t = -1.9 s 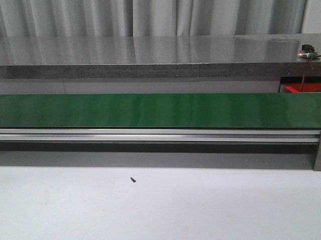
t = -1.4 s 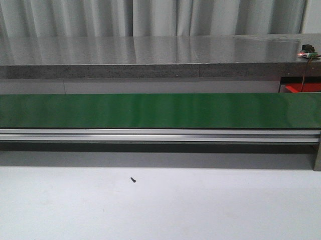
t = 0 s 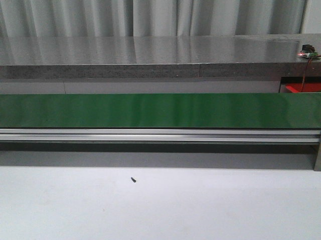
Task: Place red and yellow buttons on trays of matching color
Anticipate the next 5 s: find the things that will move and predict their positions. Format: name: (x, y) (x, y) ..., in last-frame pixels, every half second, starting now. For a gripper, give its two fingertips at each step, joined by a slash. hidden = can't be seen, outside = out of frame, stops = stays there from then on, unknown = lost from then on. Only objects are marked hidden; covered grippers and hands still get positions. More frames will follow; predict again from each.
red push button: hidden hidden hidden hidden hidden (9, 97) (22, 97) (36, 97) (50, 97) (64, 97) (76, 97)

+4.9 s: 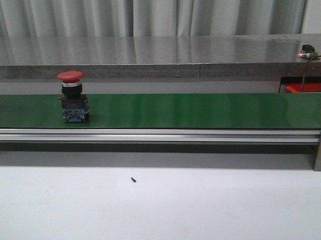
red push button: (73, 97) (85, 97) (96, 97) (109, 97) (121, 97) (134, 97) (145, 97) (150, 95) (201, 28) (285, 3) hidden
yellow push button: hidden (0, 96) (1, 91) (8, 90) (17, 89) (28, 89) (38, 89) (48, 89) (59, 89) (69, 89) (79, 89)
robot's right gripper: outside outside outside (274, 18)/(310, 22) (169, 31)/(208, 36) (128, 67)/(166, 71) (127, 93)/(162, 95) (139, 96)/(160, 96) (180, 28)/(200, 28) outside outside

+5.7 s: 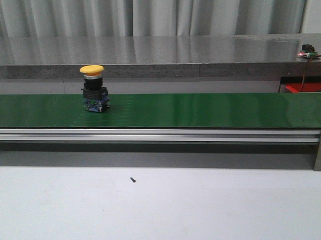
yellow push button: (95, 89) (107, 89) (117, 89) (127, 89) (138, 89) (148, 89) (160, 89) (170, 89) (181, 89) (197, 88) (219, 87)
robot's right gripper: outside outside outside outside outside outside outside (218, 45)/(230, 38) (202, 84)/(216, 75) (194, 95)/(210, 84) (198, 99)/(207, 94)

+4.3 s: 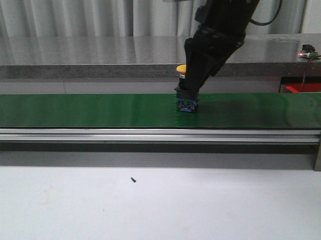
yellow push button: (188, 89) (210, 88) (233, 86) hidden hidden hidden hidden hidden hidden hidden hidden
robot's right gripper: (196, 86)/(212, 76) (196, 101)/(208, 93) (210, 97)/(221, 92) (279, 81)/(295, 81) outside outside stops

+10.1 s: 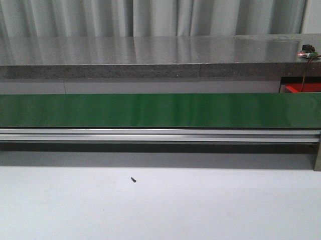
red push button: hidden hidden hidden hidden hidden hidden hidden hidden (0, 96) (2, 92) (7, 91)

